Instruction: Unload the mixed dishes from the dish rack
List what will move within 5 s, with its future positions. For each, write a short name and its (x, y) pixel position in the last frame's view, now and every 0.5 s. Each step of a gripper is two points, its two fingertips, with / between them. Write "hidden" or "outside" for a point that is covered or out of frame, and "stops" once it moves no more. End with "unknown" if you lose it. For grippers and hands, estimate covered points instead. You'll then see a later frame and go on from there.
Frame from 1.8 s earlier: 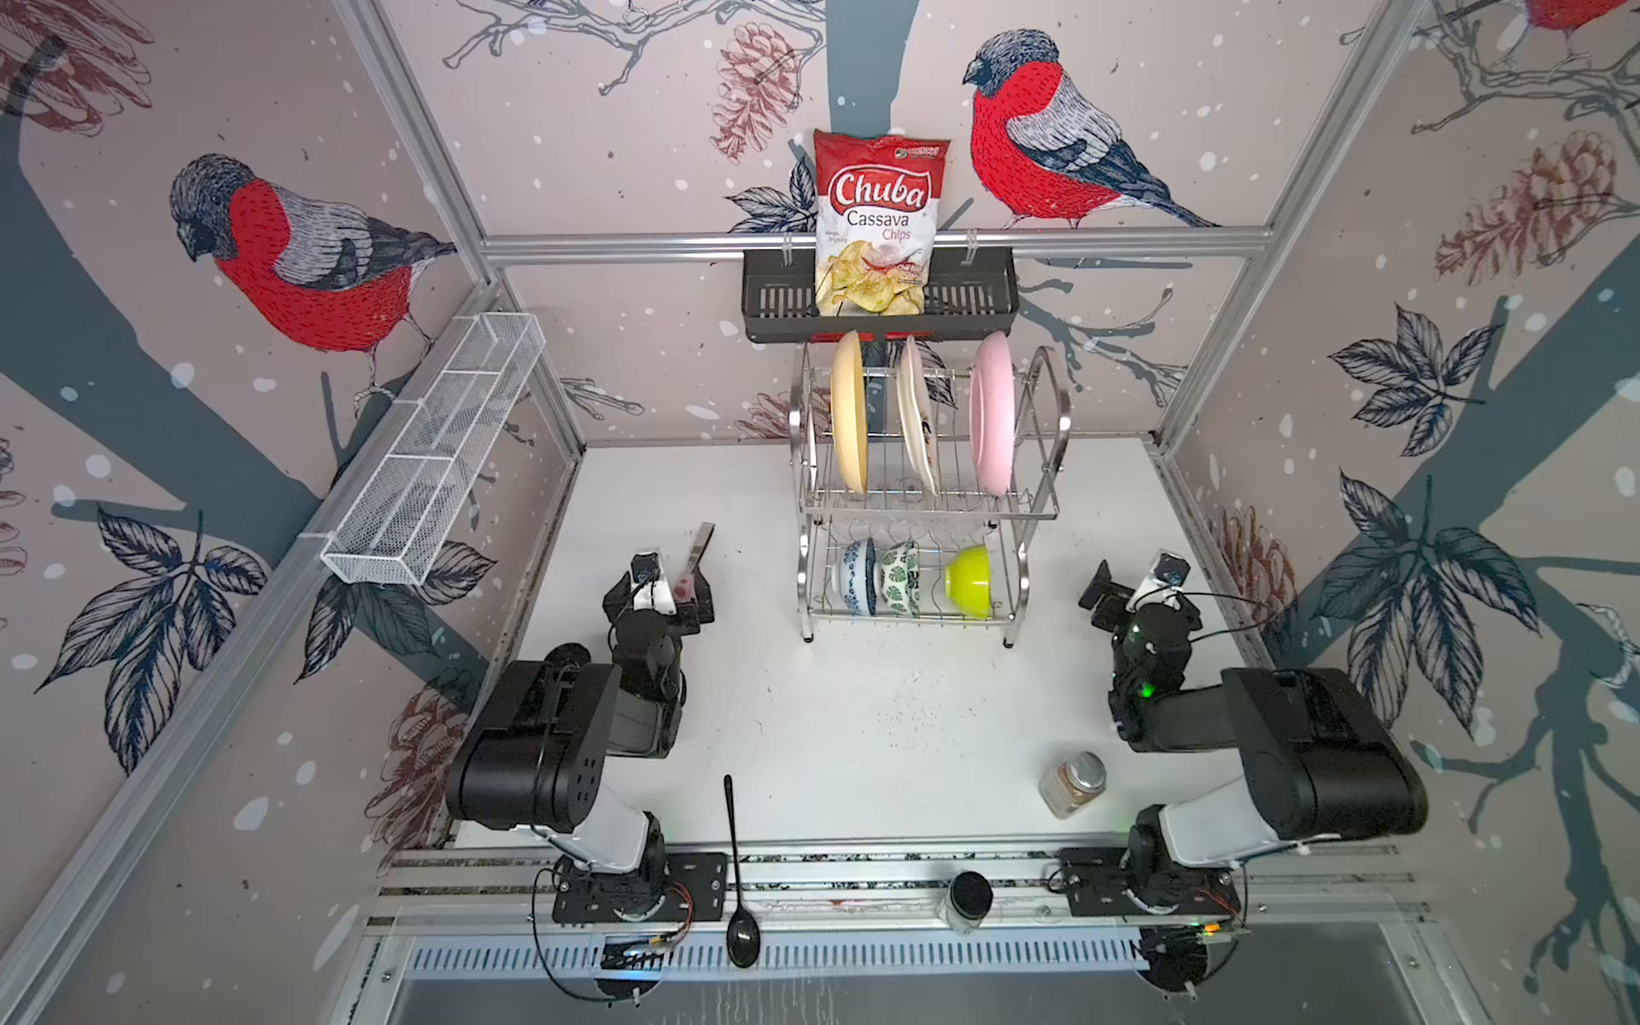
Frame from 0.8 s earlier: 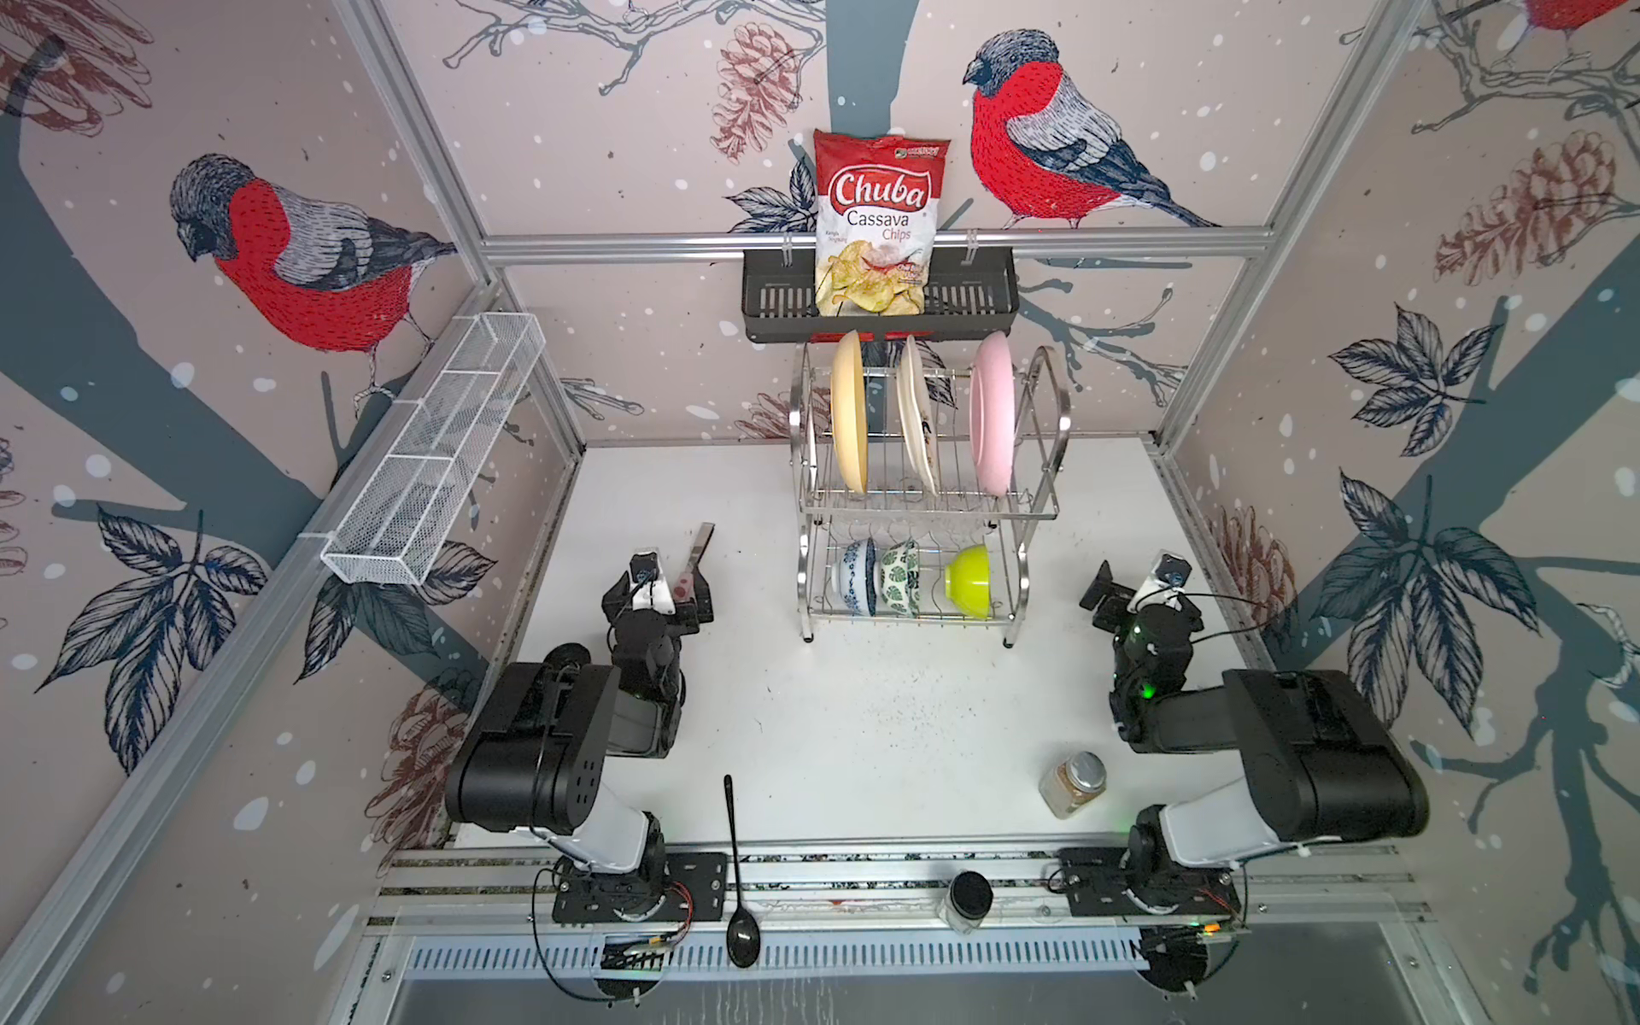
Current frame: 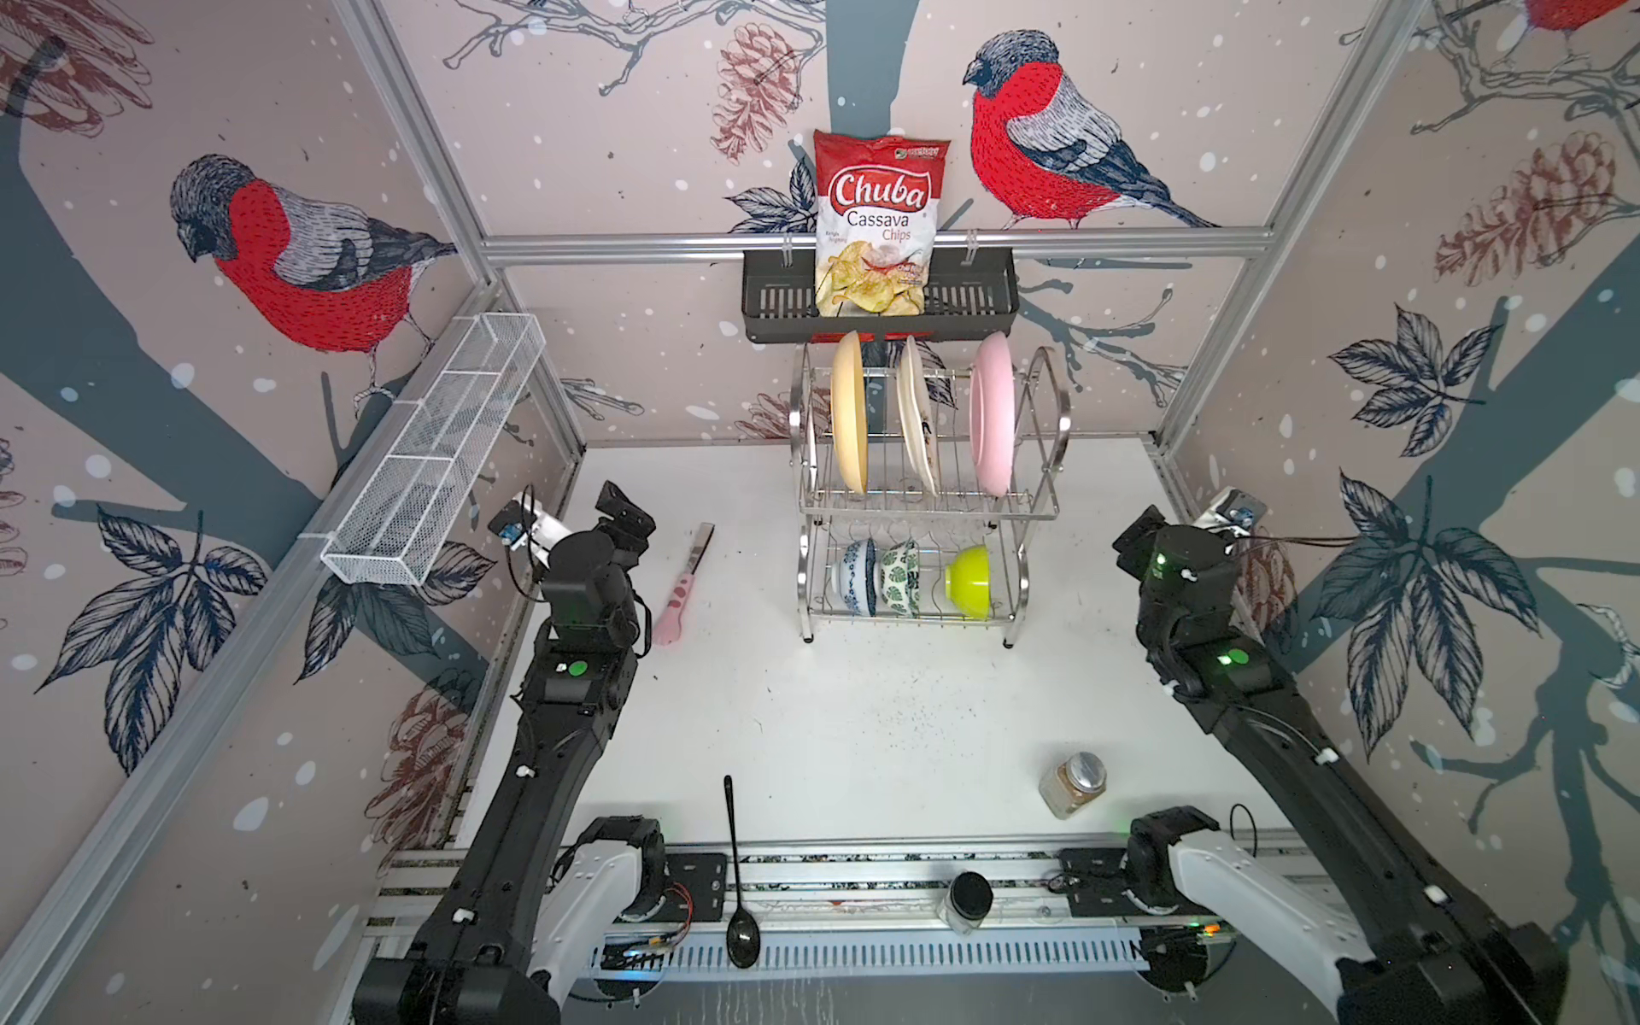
metal dish rack: (922, 495) (922, 495) (922, 495) (921, 493) (919, 488) (911, 477) (895, 465) (879, 454) stops
pink plate: (992, 413) (992, 413) (992, 413) (990, 413) (988, 408) (979, 397) (961, 383) (943, 369) stops
cream floral plate: (917, 415) (917, 415) (917, 415) (916, 414) (913, 408) (903, 398) (887, 386) (871, 374) stops
yellow plate: (848, 413) (848, 413) (848, 413) (847, 411) (846, 407) (839, 398) (823, 386) (807, 374) stops
lime green bowl: (969, 582) (969, 582) (969, 582) (967, 580) (966, 575) (961, 563) (947, 548) (933, 533) stops
green leaf-patterned bowl: (897, 579) (897, 579) (897, 579) (897, 578) (896, 572) (890, 561) (879, 548) (869, 536) stops
blue and white bowl: (858, 577) (858, 577) (858, 577) (858, 575) (857, 571) (852, 561) (841, 548) (830, 536) stops
robot's left gripper: (565, 530)/(609, 485) (654, 436)/(709, 416) (750, 407)/(791, 399) (783, 413)/(811, 409) (797, 403)/(809, 401) (788, 394)/(798, 393) (767, 380)/(777, 378) (756, 374)/(774, 370) (713, 411)/(750, 402) (689, 486)/(738, 474) (692, 525)/(743, 512)
robot's right gripper: (1149, 509)/(1202, 542) (1123, 460)/(1167, 476) (1071, 397)/(1111, 405) (1045, 395)/(1080, 400) (1032, 387)/(1050, 389) (1013, 367)/(1023, 369) (986, 350)/(995, 352) (972, 354)/(992, 357) (997, 380)/(1033, 387) (1024, 429)/(1063, 433) (956, 403)/(992, 401)

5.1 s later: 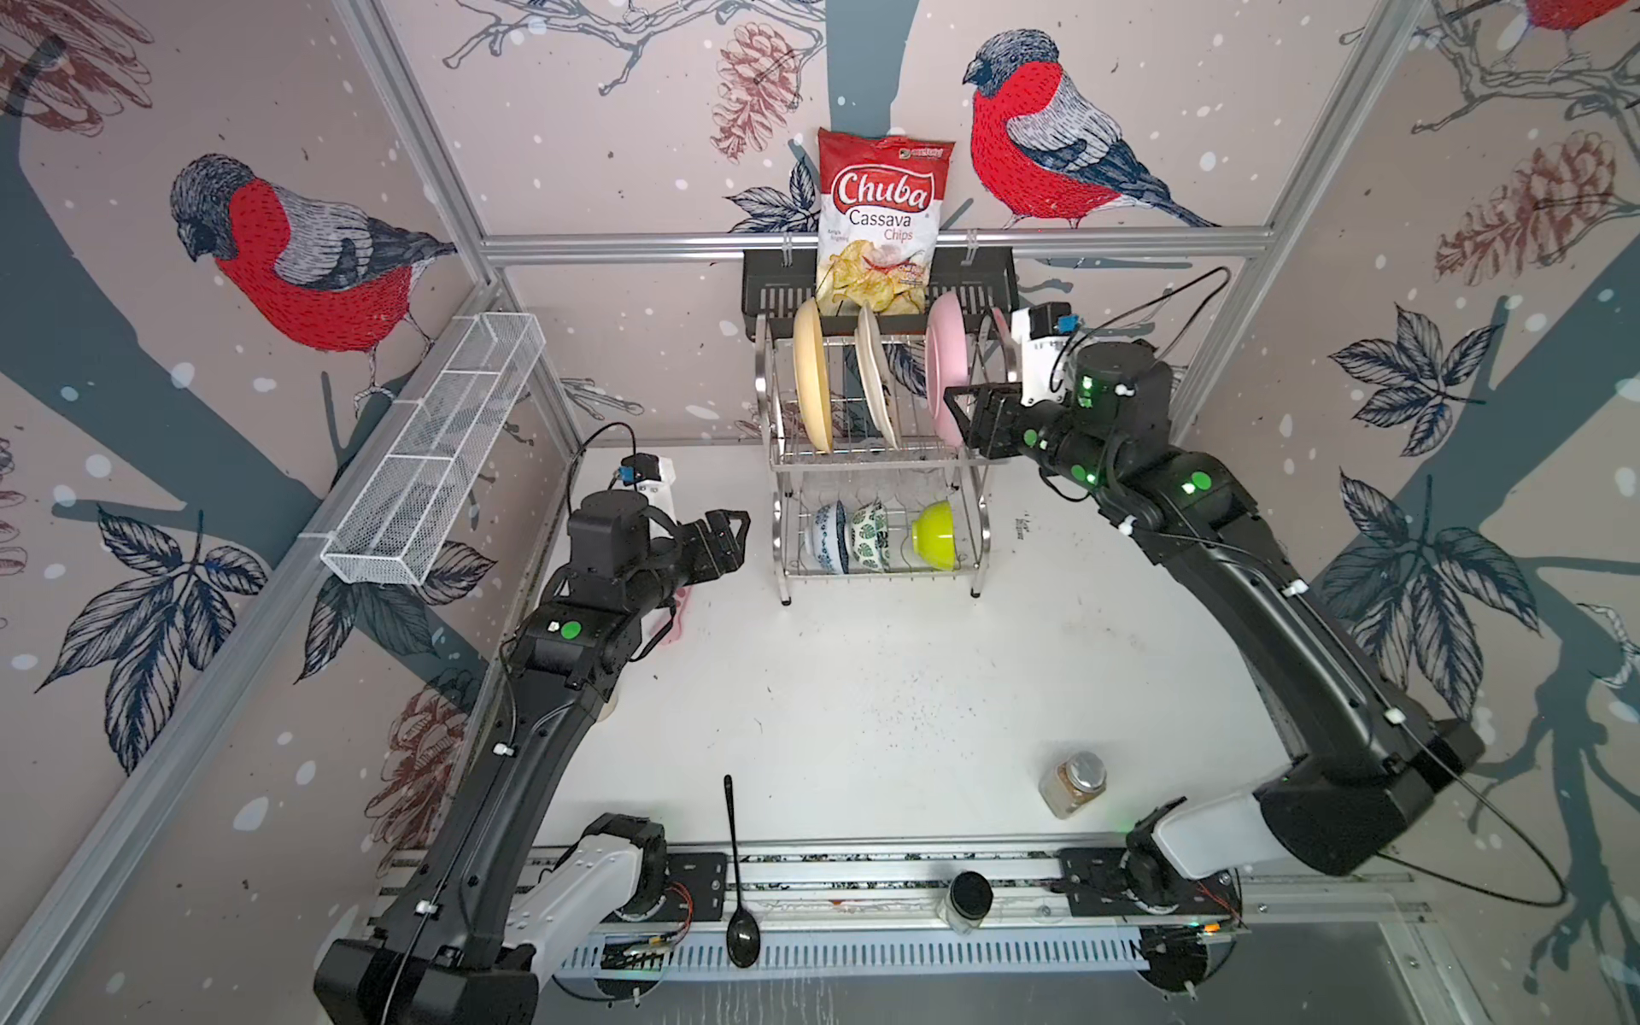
pink plate: (946, 369) (946, 369) (948, 369) (960, 365) (961, 372) (951, 401) (905, 520) (878, 586) (857, 613) (843, 623) (841, 625)
robot's left gripper: (696, 529)/(747, 516) (709, 555)/(758, 543) (702, 572)/(752, 560) (695, 580)/(745, 567) (694, 586)/(744, 571) (682, 565)/(740, 546) (691, 510)/(749, 492) (707, 508)/(765, 490) (724, 546)/(778, 528) (755, 590)/(807, 577) (786, 595)/(800, 592)
robot's right gripper: (945, 393)/(982, 391) (929, 385)/(962, 381) (930, 384)/(950, 382) (933, 380)/(943, 378) (953, 353)/(963, 352) (929, 433)/(938, 428) (901, 573)/(911, 565) (870, 646)/(879, 636) (841, 679)/(846, 669) (830, 681)/(834, 673) (831, 683)/(833, 674)

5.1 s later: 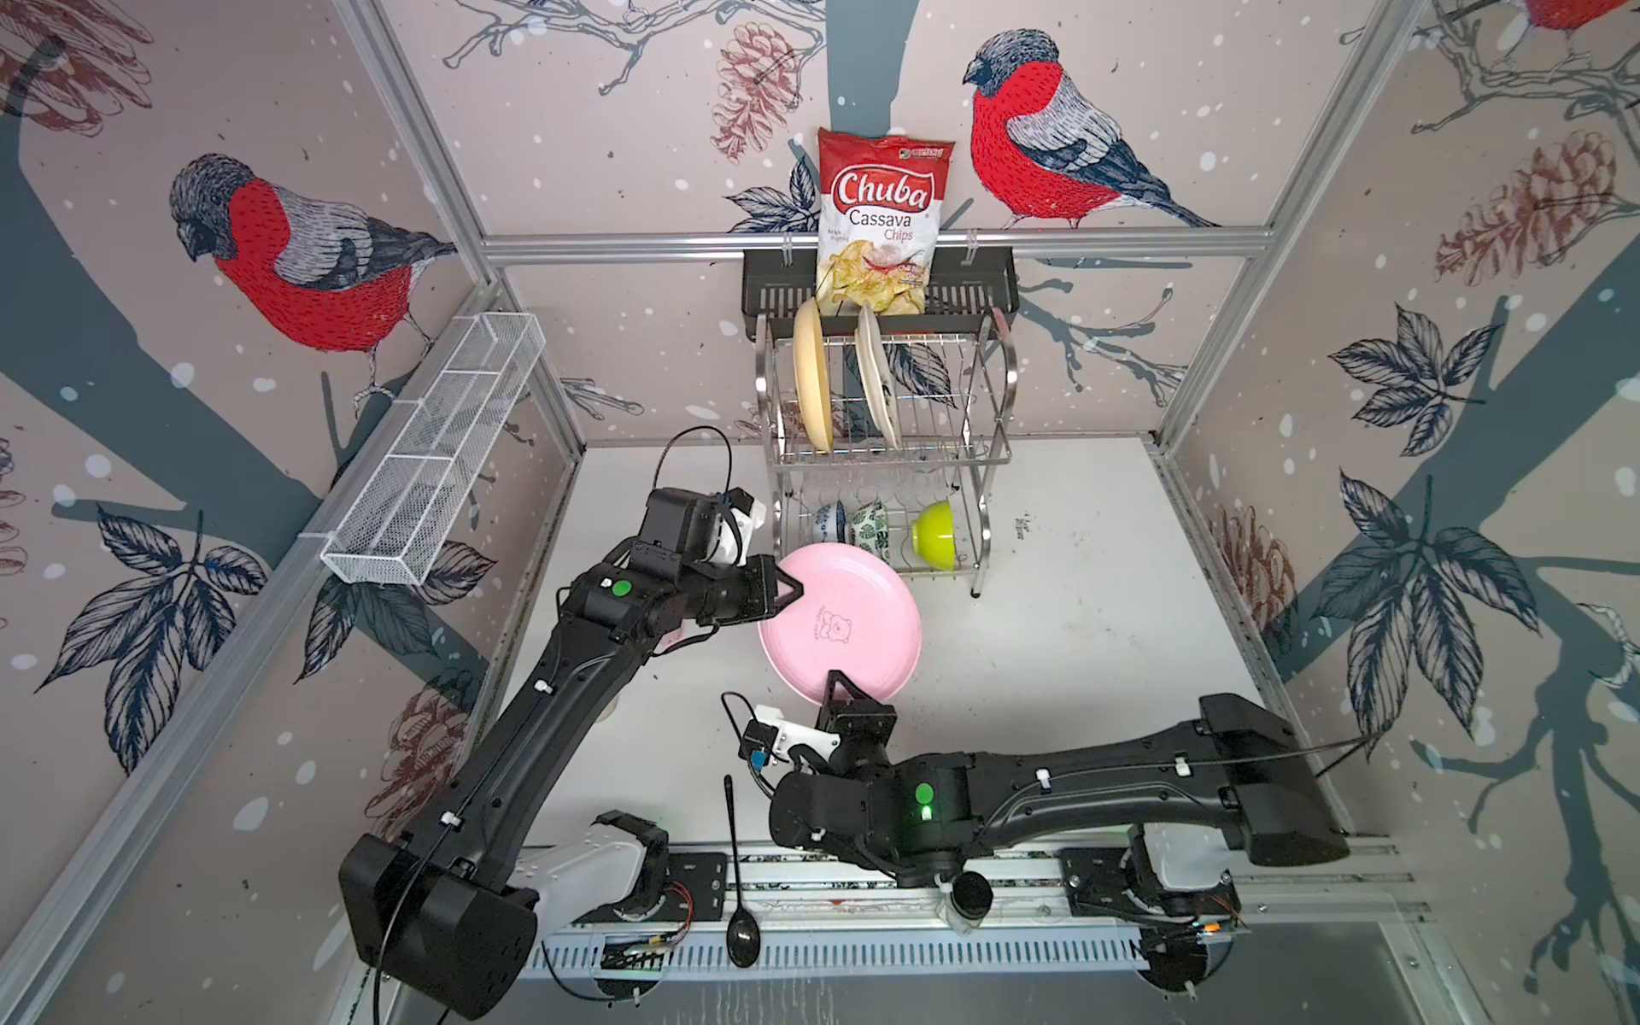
pink plate: (840, 625) (848, 638) (851, 643) (853, 646) (865, 661) (876, 676) (881, 669) (882, 672) (870, 681) stops
robot's left gripper: (794, 593)/(802, 591) (801, 611)/(808, 609) (806, 615)/(813, 612) (807, 618)/(813, 616) (801, 628)/(806, 625) (797, 676)/(829, 661) (770, 661)/(813, 641) (749, 645)/(793, 621) stops
robot's right gripper: (831, 682)/(834, 673) (829, 692)/(848, 652) (833, 702)/(860, 653) (919, 593)/(946, 589) (912, 632)/(916, 632) (933, 661)/(936, 662) (950, 670)/(952, 671) (940, 668)/(943, 668) (929, 675)/(933, 676) (909, 675)/(932, 679) (954, 629)/(986, 636)

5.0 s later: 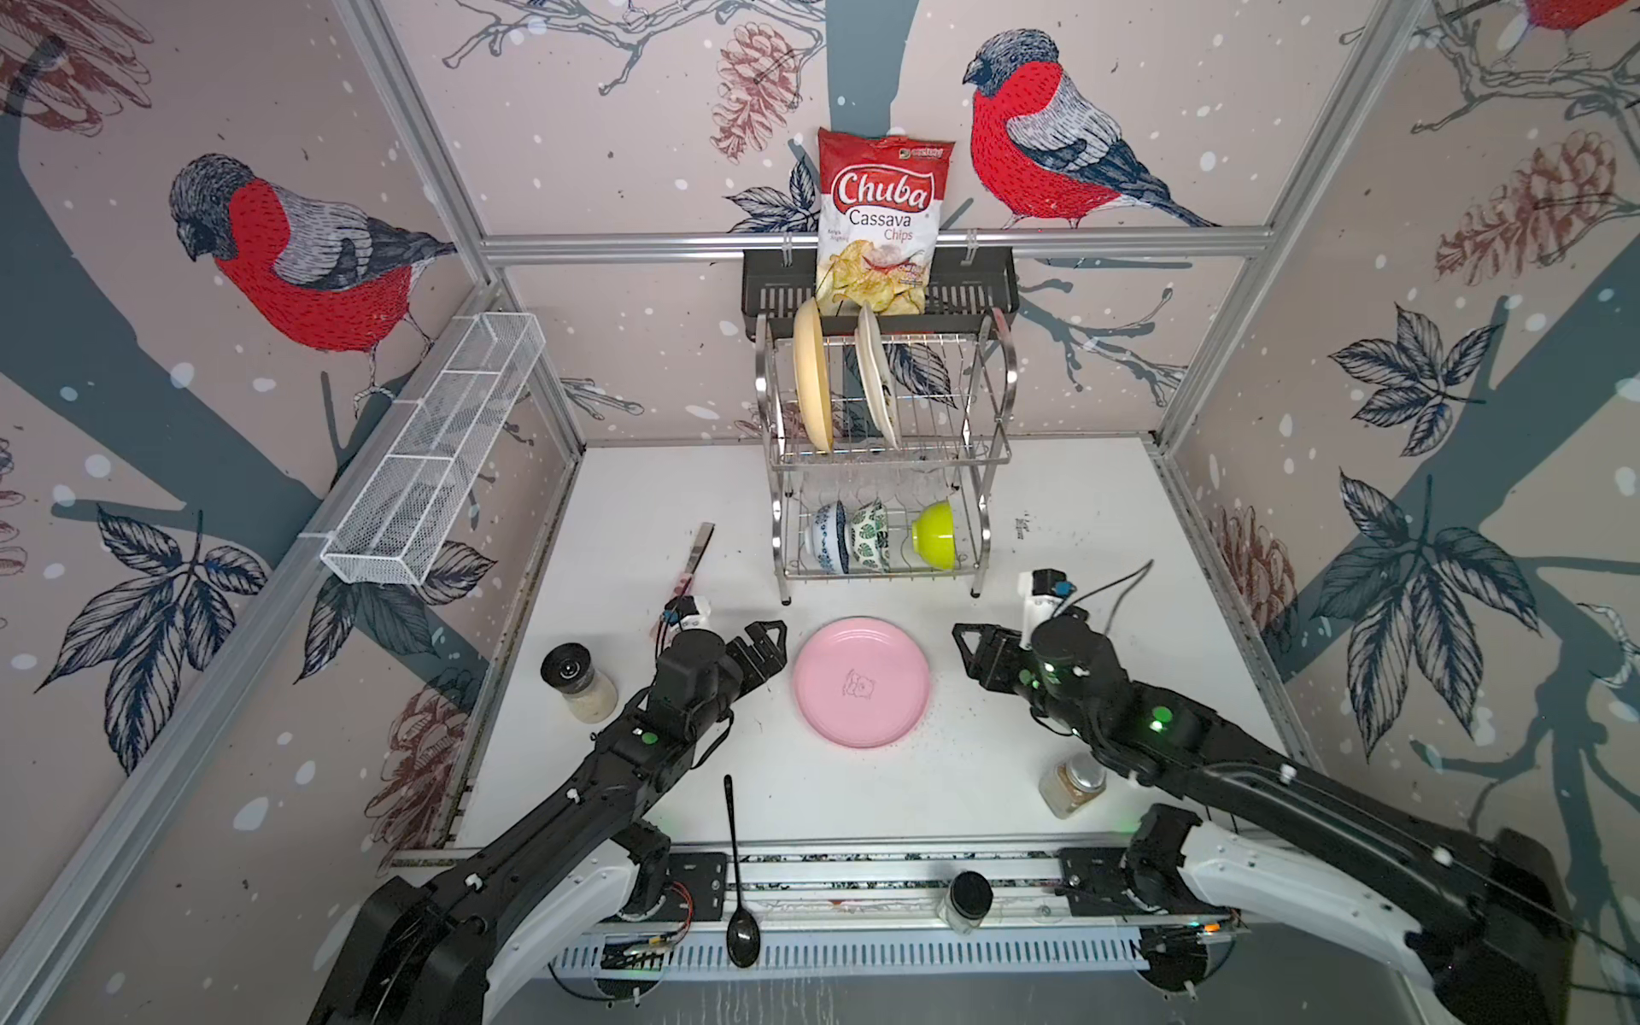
cream floral plate: (876, 377) (876, 377) (876, 377) (876, 377) (874, 375) (883, 367) (891, 364) (894, 361) (930, 379) (910, 517) (883, 610)
robot's left gripper: (739, 654)/(782, 626) (744, 637)/(788, 610) (745, 634)/(790, 609) (742, 627)/(789, 604) (735, 638)/(784, 614) (734, 636)/(782, 612) (741, 623)/(790, 602) (744, 624)/(792, 603) (743, 616)/(790, 595) (742, 561)/(790, 539) (712, 563)/(761, 538)
robot's right gripper: (954, 629)/(986, 636) (992, 563)/(1025, 563) (908, 445)/(949, 436) (852, 366)/(889, 354) (848, 374)/(875, 365) (859, 365)/(872, 362) (872, 363)/(883, 361) (877, 359)/(888, 357) (912, 343)/(924, 341) (922, 540)/(932, 530) (877, 655)/(887, 645)

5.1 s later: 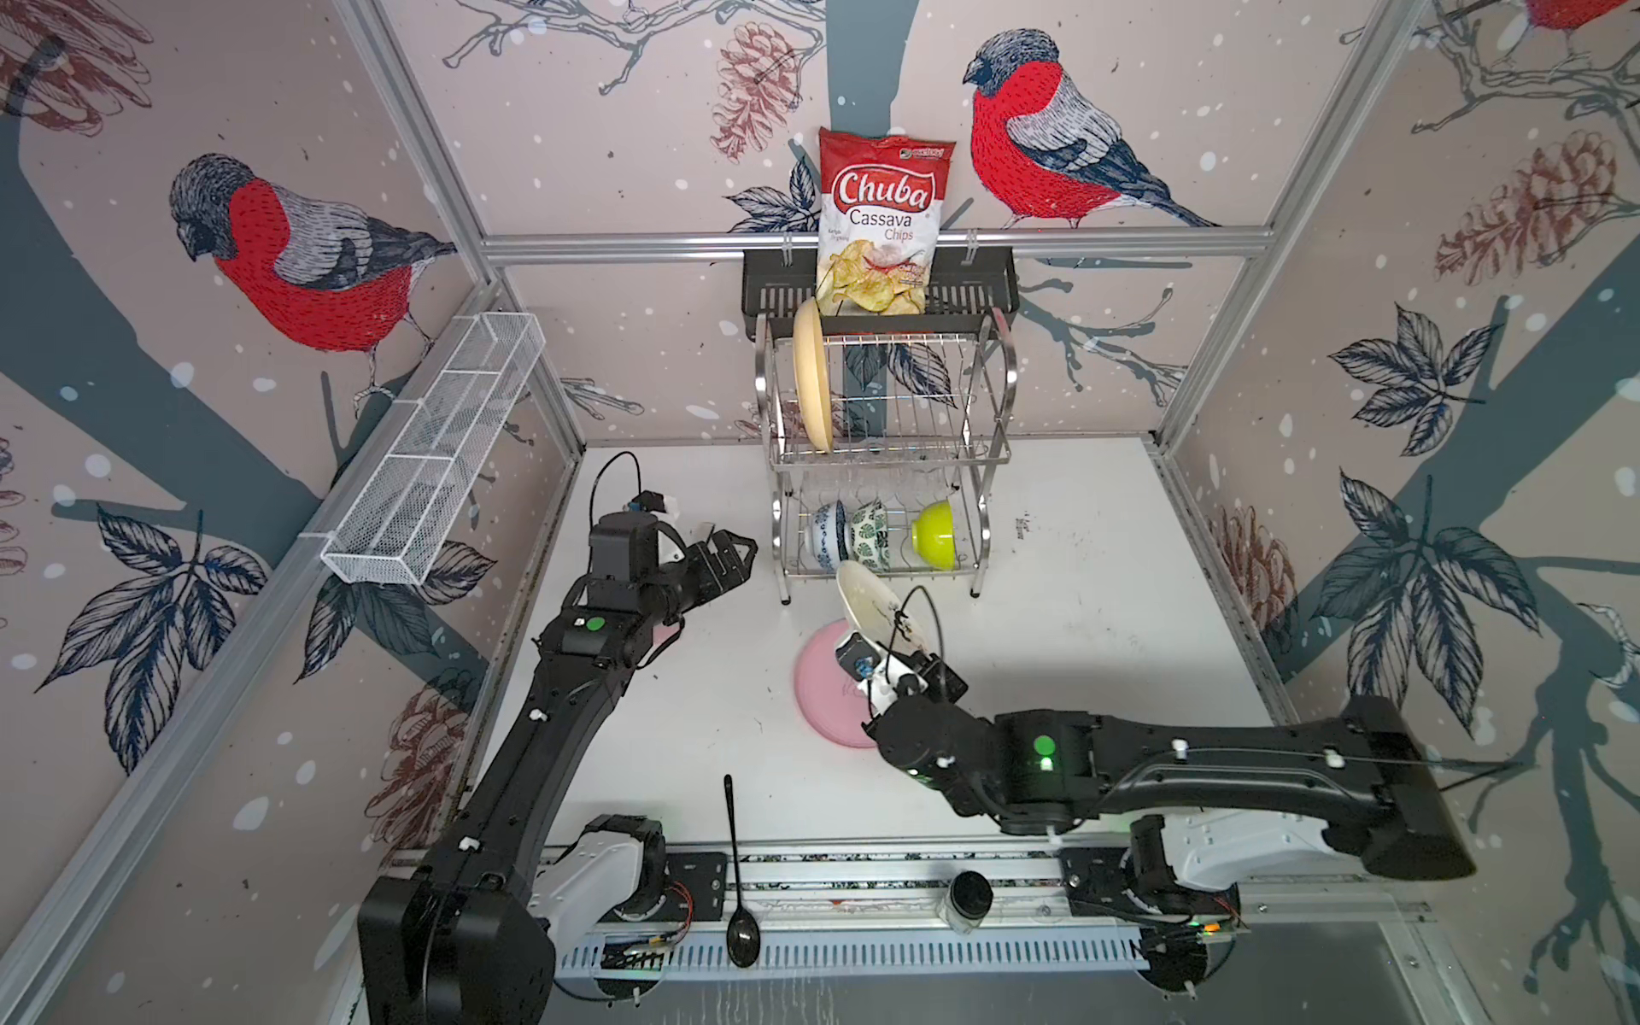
pink plate: (861, 682) (861, 682) (861, 682) (861, 682) (861, 682) (870, 675) (898, 658) (908, 660) stops
cream floral plate: (879, 623) (847, 656) (815, 663) (818, 651) (821, 639) (823, 650) (802, 707) (758, 733) stops
robot's left gripper: (707, 571)/(754, 545) (705, 597)/(755, 575) (754, 621)/(791, 601) (776, 617)/(799, 605) (777, 610)/(798, 598) (790, 613)/(807, 602) (799, 615)/(801, 614) (782, 642)/(784, 641) (696, 663)/(750, 635) (684, 708)/(734, 668) (698, 729)/(739, 691)
robot's right gripper: (869, 656)/(879, 646) (817, 686)/(823, 677) (795, 694)/(799, 685) (793, 691)/(795, 682) (797, 683)/(800, 673) (797, 690)/(831, 644) (836, 665)/(877, 627) (867, 653)/(909, 634) (817, 702)/(852, 685) (813, 714)/(840, 705) (813, 711)/(828, 707)

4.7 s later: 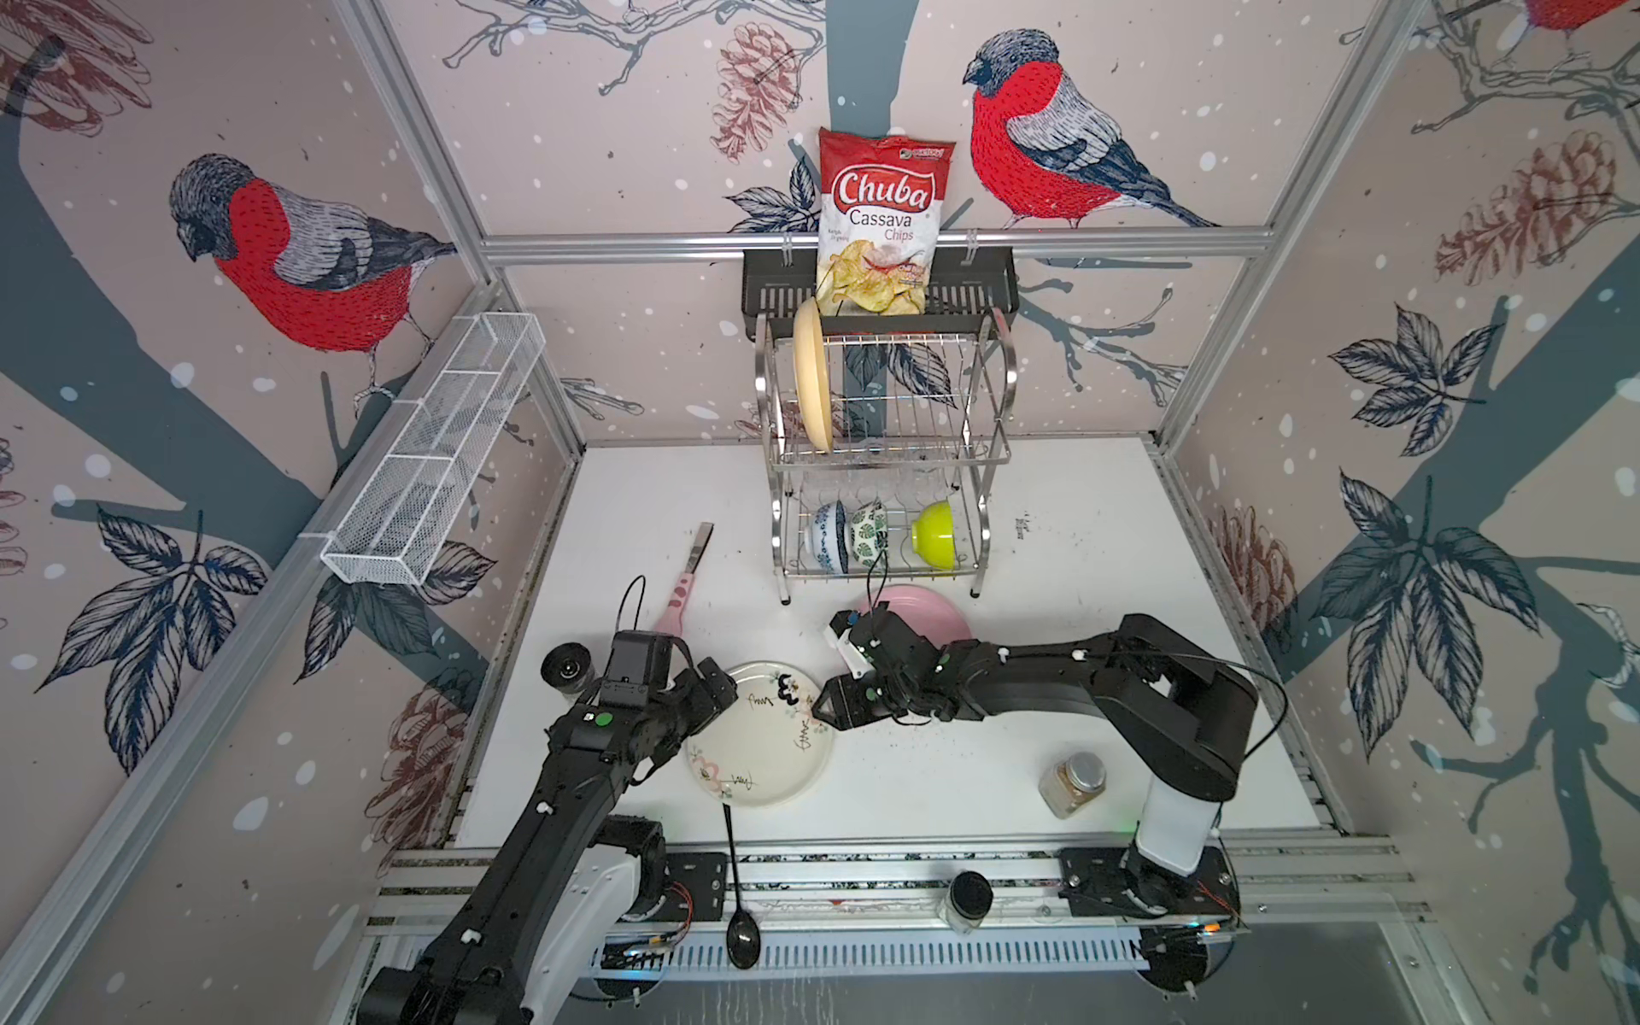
pink plate: (907, 648) (907, 648) (905, 648) (905, 648) (905, 648) (905, 648) (905, 648) (908, 645) (910, 643) (927, 657) (935, 665)
cream floral plate: (758, 733) (761, 733) (765, 726) (769, 712) (772, 705) (776, 698) (780, 691) (824, 676) (886, 658) (921, 656) (933, 659)
robot's left gripper: (686, 726)/(733, 684) (702, 734)/(743, 696) (702, 713)/(743, 674) (692, 730)/(739, 688) (704, 730)/(738, 698) (708, 724)/(718, 715) (715, 708)/(719, 703) (749, 695)/(753, 692) (820, 650)/(824, 648) (870, 626)/(873, 625) (871, 633)/(873, 632)
robot's right gripper: (813, 713)/(835, 707) (815, 707)/(822, 706) (813, 694)/(816, 694) (825, 678)/(827, 678) (825, 676)/(828, 676) (825, 675)/(828, 675) (832, 663)/(835, 663) (868, 656)/(871, 656) (941, 650)/(944, 651) (959, 656)/(960, 657) (952, 640)/(966, 645)

